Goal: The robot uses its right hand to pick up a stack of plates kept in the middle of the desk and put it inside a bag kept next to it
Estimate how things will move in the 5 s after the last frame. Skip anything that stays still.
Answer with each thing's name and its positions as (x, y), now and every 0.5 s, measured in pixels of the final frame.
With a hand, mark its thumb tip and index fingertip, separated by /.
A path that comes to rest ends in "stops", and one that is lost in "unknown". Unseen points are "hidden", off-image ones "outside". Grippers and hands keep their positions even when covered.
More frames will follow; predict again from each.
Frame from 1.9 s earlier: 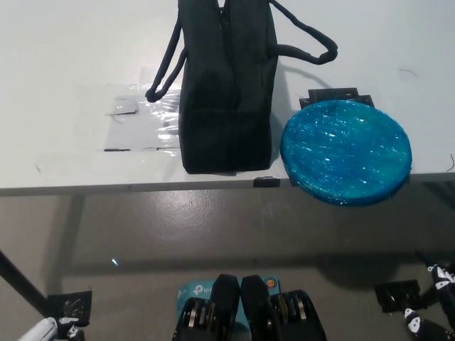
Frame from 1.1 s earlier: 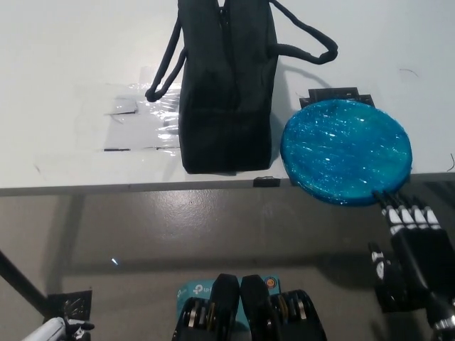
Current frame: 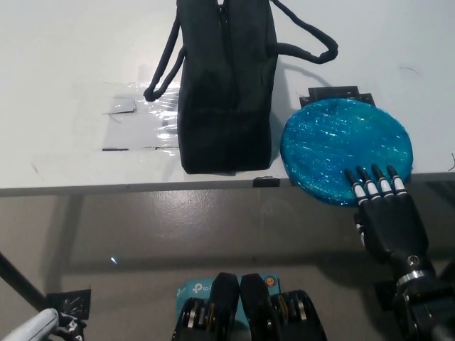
blue wrapped stack of plates: (346, 152) (346, 139) (334, 129) (344, 109) (398, 102) (434, 73) (442, 10) hidden (274, 9) (266, 31) (250, 48)
black bag with handles: (227, 80) (227, 80) (227, 80) (227, 80) (227, 80) (227, 80) (227, 80) (227, 80) (226, 80) (224, 81) (217, 83)
right robot hand: (357, 207)/(347, 171) (363, 181)/(351, 148) (342, 173)/(339, 140) (345, 153)/(355, 125) (390, 135)/(420, 117) outside outside outside (302, 6)/(330, 6) (283, 36)/(310, 32) (257, 60)/(283, 54)
left robot hand: (83, 340)/(87, 325) (84, 340)/(87, 326) (86, 340)/(90, 326) (88, 340)/(92, 327) (90, 340)/(94, 327) (90, 340)/(94, 326) (82, 336)/(86, 320) (77, 331)/(76, 310) (79, 329)/(78, 309) (82, 327)/(82, 307) (85, 324)/(90, 308)

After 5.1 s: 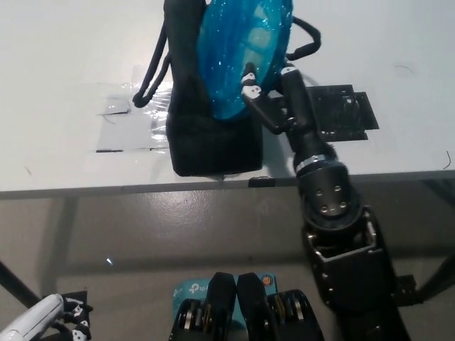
blue wrapped stack of plates: (244, 50) (225, 57) (200, 45) (220, 36) (229, 36) (230, 37) (222, 43) stops
black bag with handles: (215, 84) (216, 86) (220, 85) (222, 81) stops
right robot hand: (250, 64)/(276, 58) (227, 80)/(253, 63) (210, 77)/(218, 40) (219, 56)/(238, 28) (227, 46)/(252, 31) (225, 47)/(252, 34) (214, 62)/(244, 32) (206, 63)/(244, 20) (195, 38)/(248, 3) (280, 64)/(346, 0) (391, 206)/(415, 166)
left robot hand: (86, 324)/(92, 308) (93, 325)/(100, 310) (94, 325)/(101, 310) (96, 329)/(104, 315) (98, 336)/(107, 326) (100, 340)/(108, 331) (101, 340)/(110, 332) (101, 340)/(109, 332) (101, 340)/(109, 336) (98, 340)/(106, 340) (97, 340)/(105, 340)

